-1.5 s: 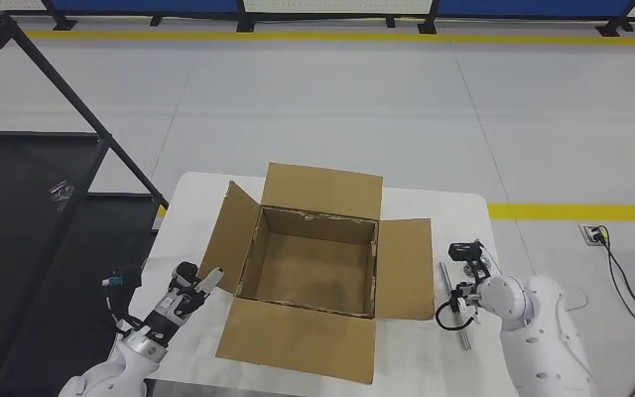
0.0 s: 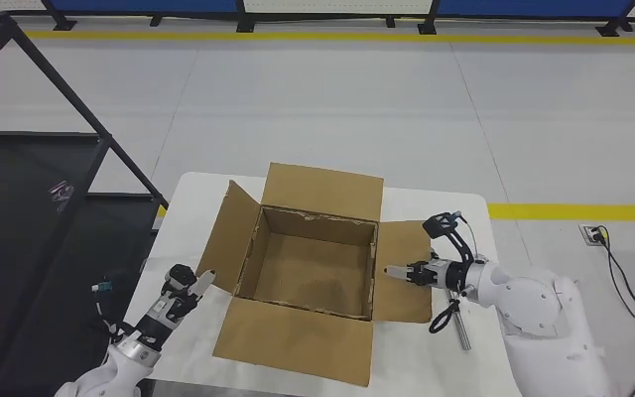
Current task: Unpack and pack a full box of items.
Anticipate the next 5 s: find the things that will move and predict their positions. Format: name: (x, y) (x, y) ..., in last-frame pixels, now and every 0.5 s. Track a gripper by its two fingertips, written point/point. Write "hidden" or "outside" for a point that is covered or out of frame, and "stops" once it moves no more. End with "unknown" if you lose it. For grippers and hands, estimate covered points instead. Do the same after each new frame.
metal rod: (454, 306) (454, 306) (454, 306) (454, 306) (454, 306) (454, 306) (454, 306) (455, 304) (467, 268) (407, 230) (301, 238)
robot's left gripper: (184, 269)/(212, 273) (186, 267)/(214, 271) (183, 266)/(210, 269) (185, 265)/(213, 268) (185, 265)/(213, 268) (187, 265)/(215, 269) (186, 265)/(214, 269) (186, 266)/(214, 270) (186, 267)/(215, 272) (180, 267)/(206, 271) (154, 268)/(176, 268)
robot's right gripper: (384, 271)/(419, 255) (375, 268)/(411, 252) (402, 270)/(446, 251) (430, 305)/(481, 294) (440, 304)/(468, 300) (443, 305)/(466, 302) (445, 303)/(459, 302) (450, 305)/(452, 304) (458, 279)/(460, 278) (421, 216)/(424, 215) (294, 234)/(295, 232)

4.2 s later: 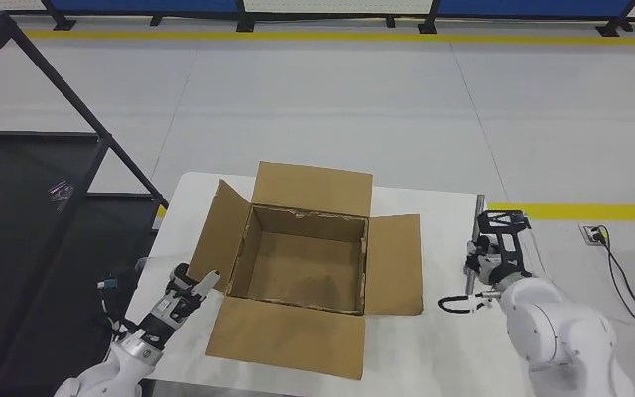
metal rod: (475, 245) (362, 219) (303, 249) (306, 266) stops
round metal flange: (477, 265) (477, 265) (477, 265) (477, 265) (477, 265) (477, 265) (477, 265) (477, 265) (480, 267) (421, 258) (346, 247)
robot's left gripper: (188, 268)/(217, 273) (168, 266)/(193, 269) (150, 270)/(172, 269) stops
robot's right gripper: (470, 243)/(473, 243) (355, 216)/(358, 215) (296, 247)/(297, 245) (300, 268)/(304, 264) (281, 275)/(313, 239) (267, 254)/(301, 214) (372, 239)/(434, 213) (456, 251)/(507, 267) (459, 256)/(496, 272) (461, 219)/(482, 226) (332, 234)/(355, 220)

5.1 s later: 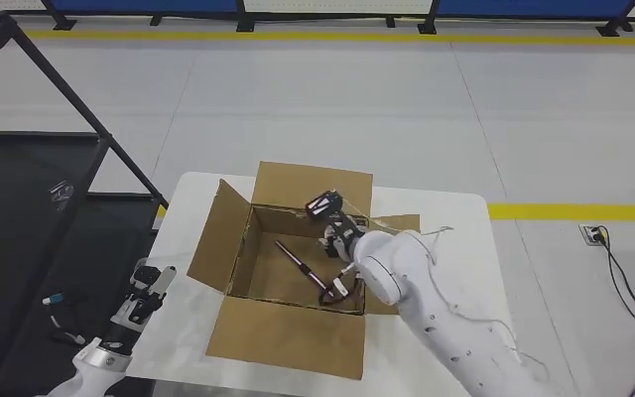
round metal flange: (331, 244) (320, 265) (315, 267) stops
robot's left gripper: (150, 270)/(172, 269) (150, 270)/(172, 269) (150, 270)/(172, 269) (150, 269)/(170, 268) (188, 258)/(214, 269) (233, 263)/(262, 276) (250, 269)/(276, 274) (251, 271)/(279, 274) (252, 270)/(279, 271) (247, 270)/(273, 268) (243, 267)/(266, 267)
robot's right gripper: (322, 241)/(342, 226) (308, 265)/(326, 250) (293, 271)/(328, 240) (275, 253)/(314, 221) (313, 268)/(360, 225) (343, 287)/(386, 242) (419, 261)/(438, 240) (415, 249)/(425, 244) (366, 271)/(369, 247) (316, 264)/(336, 245) (312, 266)/(332, 242)

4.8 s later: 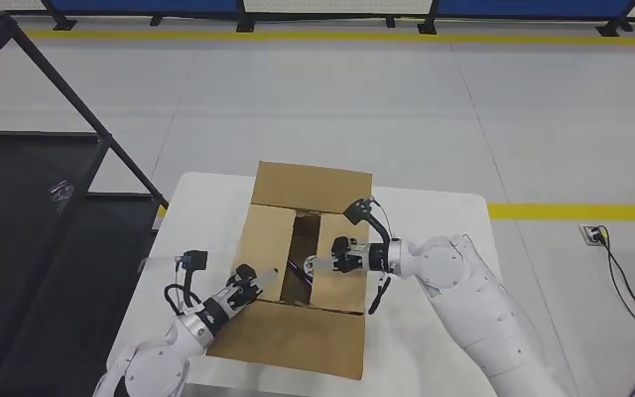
robot's left gripper: (249, 271)/(275, 270) (208, 272)/(219, 271) (192, 337)/(200, 348) (215, 352)/(218, 372) (212, 327)/(205, 349) (215, 295)/(208, 310) (235, 273)/(243, 275) (243, 263)/(264, 266) (206, 246)/(213, 241) (156, 258)/(136, 244) (166, 266)/(149, 242)
robot's right gripper: (311, 266)/(334, 245) (317, 258)/(336, 232) (338, 215)/(364, 204) (360, 186)/(382, 194) (371, 187)/(371, 196) (371, 193)/(360, 197) (361, 213)/(351, 218) (350, 232)/(340, 239) (346, 243)/(341, 252) stops

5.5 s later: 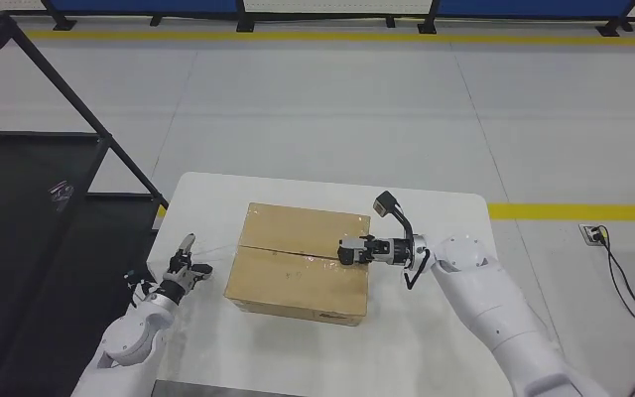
clear tape strip: (186, 256) (173, 244) (144, 228) (131, 216) (152, 206) (187, 195) (219, 197) (257, 201) (295, 212) (310, 240) (307, 252)
robot's left gripper: (205, 269)/(190, 234) (191, 244)/(165, 212) (174, 225)/(144, 196) (173, 218)/(152, 194) (194, 212)/(184, 190) (222, 201)/(224, 182) (247, 205)/(260, 194) (261, 204)/(282, 196) (280, 210)/(308, 205) (296, 219)/(328, 218) (292, 216)/(319, 213)
robot's right gripper: (342, 241)/(340, 251) (342, 241)/(340, 251) (342, 241)/(340, 251) (342, 241)/(340, 251) (342, 241)/(340, 251) (345, 242)/(341, 249) (347, 245)/(343, 251) (355, 244)/(349, 250) (367, 247)/(358, 252) (381, 249)/(368, 253) (417, 251)/(396, 250)

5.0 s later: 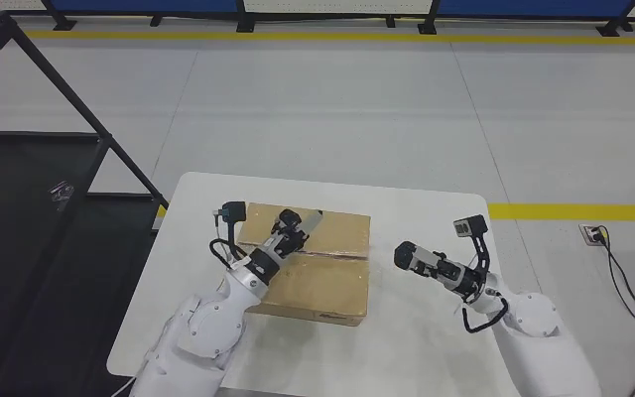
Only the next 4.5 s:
robot's left gripper: (292, 216)/(319, 213) (215, 208)/(212, 192) (204, 229)/(199, 212) (258, 236)/(272, 221) (279, 241)/(302, 229) (293, 244)/(320, 236) (304, 236)/(333, 228) (317, 246)/(347, 241) (322, 252)/(351, 251) (313, 233)/(340, 225)
robot's right gripper: (417, 251)/(396, 250) (399, 249)/(383, 247) (390, 241)/(378, 242) (414, 254)/(390, 250) (424, 260)/(398, 256) (426, 264)/(398, 260) (423, 262)/(396, 259) (428, 264)/(399, 261) (427, 257)/(401, 266) (416, 261)/(397, 275)

